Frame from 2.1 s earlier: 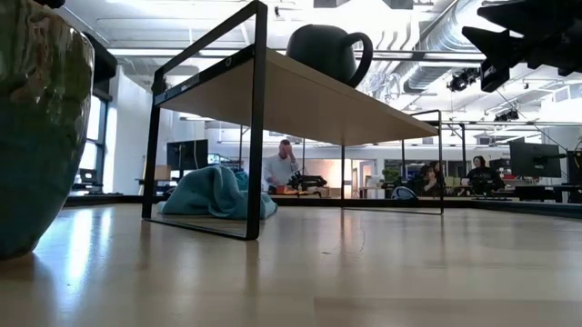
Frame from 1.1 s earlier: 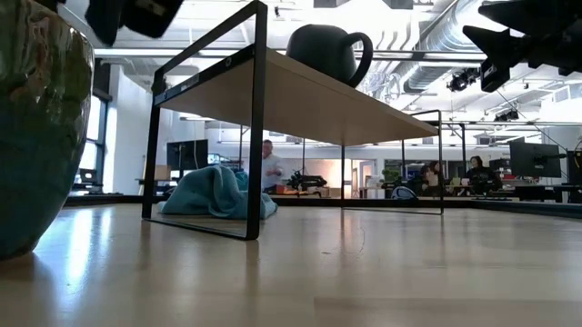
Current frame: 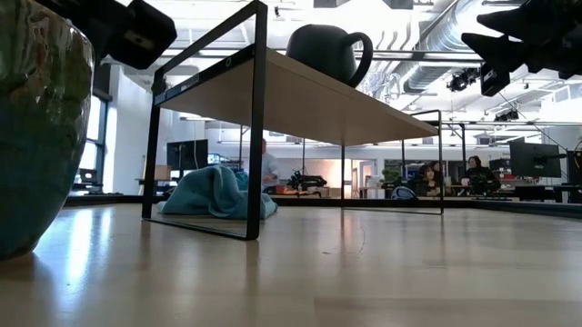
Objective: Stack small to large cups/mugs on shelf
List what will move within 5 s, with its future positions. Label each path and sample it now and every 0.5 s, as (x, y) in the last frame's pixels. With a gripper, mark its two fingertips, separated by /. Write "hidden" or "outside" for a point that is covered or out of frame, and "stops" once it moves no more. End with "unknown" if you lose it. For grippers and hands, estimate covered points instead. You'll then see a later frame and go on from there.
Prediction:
large green glazed mug: (38, 125) (36, 125) (34, 124) (37, 125) (42, 128) (48, 131) (49, 133) stops
robot's left gripper: (98, 58)/(46, 37) (87, 64)/(37, 38) (72, 61)/(69, 59) (76, 73)/(75, 72) (67, 72)/(67, 71) (50, 74)/(50, 74) (51, 74)/(51, 74) (42, 77)/(44, 71) (40, 83)/(41, 71) (80, 80)/(65, 72) (137, 88)/(119, 79)

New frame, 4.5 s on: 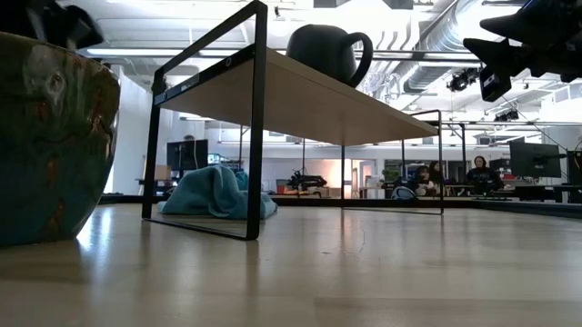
large green glazed mug: (48, 135) (49, 136) (50, 137) (49, 135) (46, 131) (45, 130) (44, 130) (43, 129) (42, 128) (40, 127) (46, 129)
robot's left gripper: (80, 80)/(65, 72) (137, 88)/(119, 79) (122, 87)/(106, 78) (106, 83)/(104, 81) (63, 70)/(60, 66) (84, 61)/(71, 40) (110, 65)/(89, 49) (112, 69)/(87, 51) (99, 71)/(68, 49) (89, 87)/(67, 72) (83, 91)/(80, 87)

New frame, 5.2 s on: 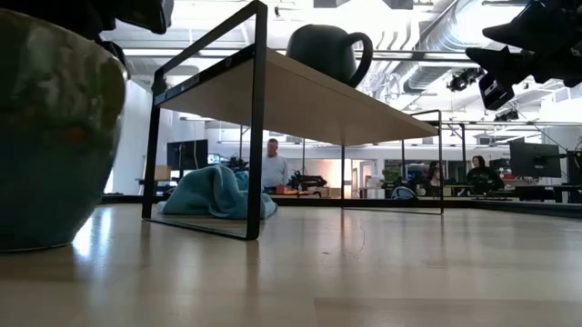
large green glazed mug: (50, 130) (51, 91) (52, 51) (108, 27) (178, 7) (217, 3) (247, 4) (255, 10) (260, 15) stops
robot's left gripper: (89, 94)/(88, 92) (84, 76)/(83, 74) (75, 27)/(75, 25) outside outside outside outside outside outside outside outside
robot's right gripper: (483, 34)/(468, 50) (483, 40)/(468, 57) (483, 42)/(468, 58) (482, 42)/(468, 59) (483, 42)/(468, 58) (484, 46)/(469, 63) (485, 65)/(471, 81) stops

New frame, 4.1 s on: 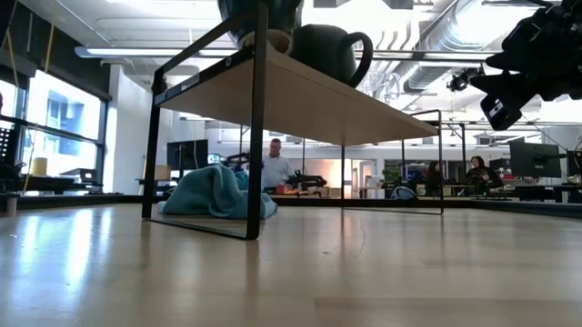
robot's left gripper: outside outside outside outside outside outside (229, 6)/(231, 6) stops

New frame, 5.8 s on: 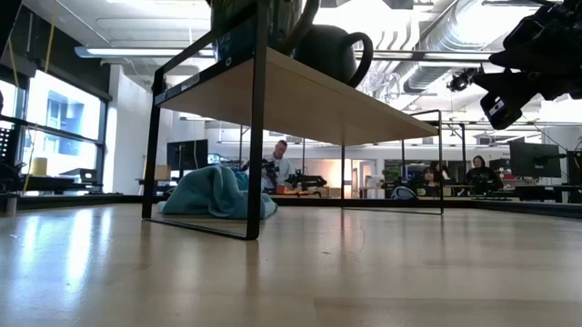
robot's left gripper: (226, 6)/(233, 2) (223, 7)/(237, 0) (220, 9)/outside (216, 11)/outside (216, 10)/outside outside outside outside outside outside outside
robot's right gripper: (490, 63)/(475, 80) (490, 63)/(475, 80) (490, 63)/(475, 80) (490, 63)/(475, 80) (490, 63)/(475, 80) (491, 63)/(476, 80) (496, 59)/(480, 77) (495, 57)/(479, 76) (493, 43)/(478, 63) outside outside

